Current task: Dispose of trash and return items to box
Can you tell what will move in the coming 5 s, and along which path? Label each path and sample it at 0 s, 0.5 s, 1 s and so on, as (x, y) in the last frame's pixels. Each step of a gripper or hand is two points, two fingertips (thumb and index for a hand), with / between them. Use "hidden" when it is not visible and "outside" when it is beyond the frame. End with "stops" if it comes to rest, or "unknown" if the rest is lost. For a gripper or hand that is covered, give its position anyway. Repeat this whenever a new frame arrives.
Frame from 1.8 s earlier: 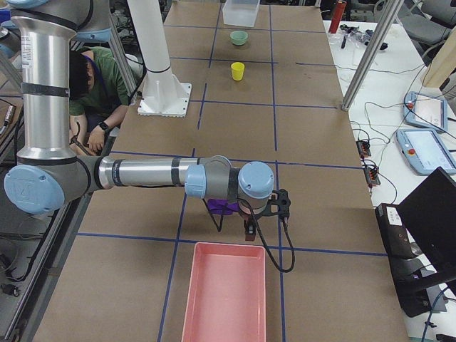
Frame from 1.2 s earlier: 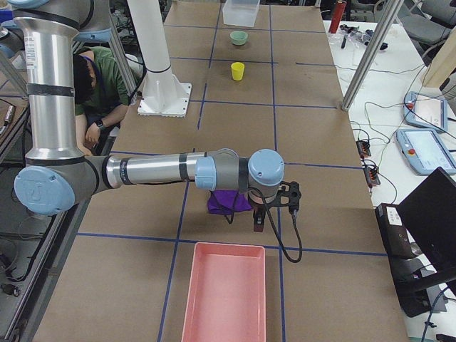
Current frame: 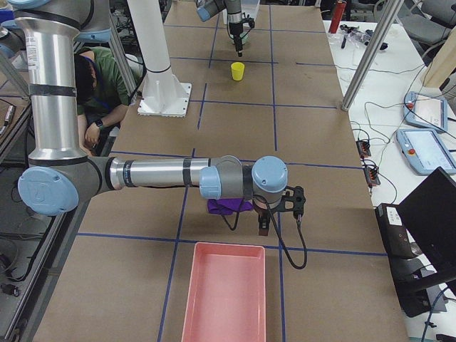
purple cloth: (229, 200) (229, 200) (229, 200) (229, 200) (229, 200) (229, 200) (229, 199) (229, 199) (228, 198) (230, 187) (239, 174)
yellow cup: (237, 71) (237, 71) (238, 70) (244, 58) (250, 47) (258, 31) (266, 15) (273, 2) (274, 0) hidden hidden
robot's left gripper: (239, 54)/(241, 59) (236, 61)/(238, 68) (235, 67)/(236, 72) (237, 68)/(237, 69) (250, 44)/(251, 45) (265, 21)/(265, 21) (271, 5)/(271, 5) outside outside outside outside
robot's right gripper: (265, 204)/(263, 230) (266, 203)/(264, 229) (266, 202)/(265, 227) (267, 200)/(266, 225) (265, 193)/(264, 217) (250, 186)/(248, 207) (235, 182)/(233, 200) (226, 182)/(224, 198) (222, 189)/(221, 195) (223, 179)/(222, 179) (241, 158)/(241, 158)

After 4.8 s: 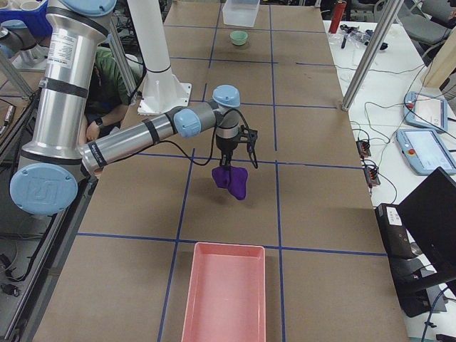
purple cloth: (231, 181) (248, 167) (256, 168) (258, 177) (262, 190) (255, 222) (243, 264) (232, 299) (229, 305) stops
yellow cup: hidden (245, 2) (244, 7) (242, 14) stops
human hand on the left: (85, 138)/(83, 143) outside outside outside outside outside outside (74, 127)/(78, 133) (78, 124)/(80, 130) (76, 127)/(78, 133) (73, 130)/(76, 136)
human hand on the right: (87, 133)/(88, 141) outside outside (98, 135)/(98, 145) (97, 139)/(98, 149) (93, 139)/(92, 148) (86, 137)/(83, 144) (81, 134)/(77, 140) (84, 130)/(81, 137) (83, 133)/(79, 139) (82, 135)/(77, 140)
robot's left gripper: outside outside (243, 7)/(243, 8) (243, 14)/(242, 14) (249, 7)/(246, 12) outside outside (259, 10)/(258, 15) (251, 23)/(250, 28) (245, 30)/(244, 35) (242, 36)/(241, 40)
robot's right gripper: (229, 169)/(228, 170) (251, 149)/(251, 149) (256, 154)/(256, 155) (258, 163)/(258, 164) (261, 174)/(261, 175) (271, 207)/(271, 208) (256, 277)/(256, 278) (229, 287)/(229, 296) (234, 253)/(234, 281) (244, 215)/(243, 242) (247, 202)/(246, 228)

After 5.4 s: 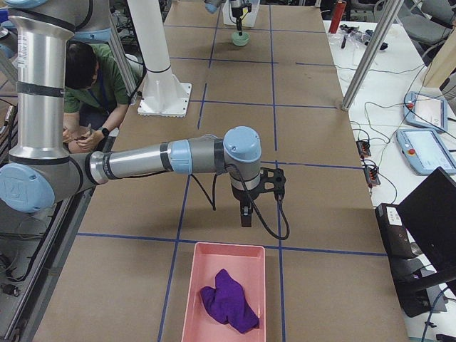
pale green bowl: (240, 38) (240, 31) (240, 24) (250, 7) (252, 3) (249, 4) (246, 6) stops
human hand on the left: (71, 133)/(74, 139) (74, 130)/(76, 137) (76, 128)/(78, 134) (78, 128)/(81, 134) (79, 128)/(81, 135) (79, 128)/(80, 135) (78, 128)/(80, 135) (80, 131)/(83, 137) (81, 132)/(84, 139) (81, 134)/(83, 140) (77, 137)/(81, 144)
human hand on the right: (81, 138)/(75, 142) (83, 135)/(78, 140) (86, 132)/(81, 139) (89, 133)/(82, 138) (89, 133)/(82, 138) (89, 132)/(82, 138) (88, 132)/(81, 138) (89, 132)/(84, 138) (89, 133)/(85, 138) (89, 133)/(84, 140) (85, 137)/(82, 144)
robot's left gripper: (241, 38)/(241, 39) (237, 31)/(237, 31) (247, 17)/(247, 18) outside outside outside outside outside outside outside outside/(257, 0)
robot's right gripper: (249, 199)/(248, 224) (247, 200)/(246, 225) (248, 211)/(249, 235) (252, 212)/(253, 236) (253, 210)/(254, 235) (253, 209)/(254, 233) (254, 207)/(255, 232) (255, 207)/(256, 232) (254, 207)/(256, 232) (252, 208)/(253, 233) (251, 210)/(251, 235)

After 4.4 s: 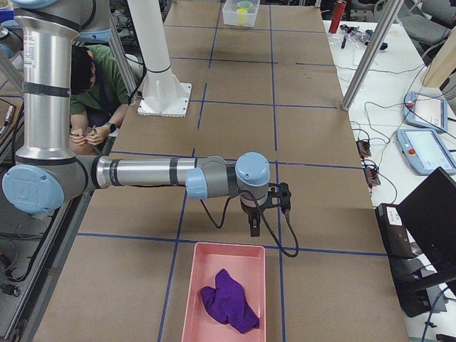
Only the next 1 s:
human hand on the left: (82, 133)/(84, 139) (78, 136)/(82, 143) (75, 140)/(79, 147)
human hand on the right: (90, 133)/(85, 138) (86, 136)/(82, 143) (83, 139)/(80, 147)

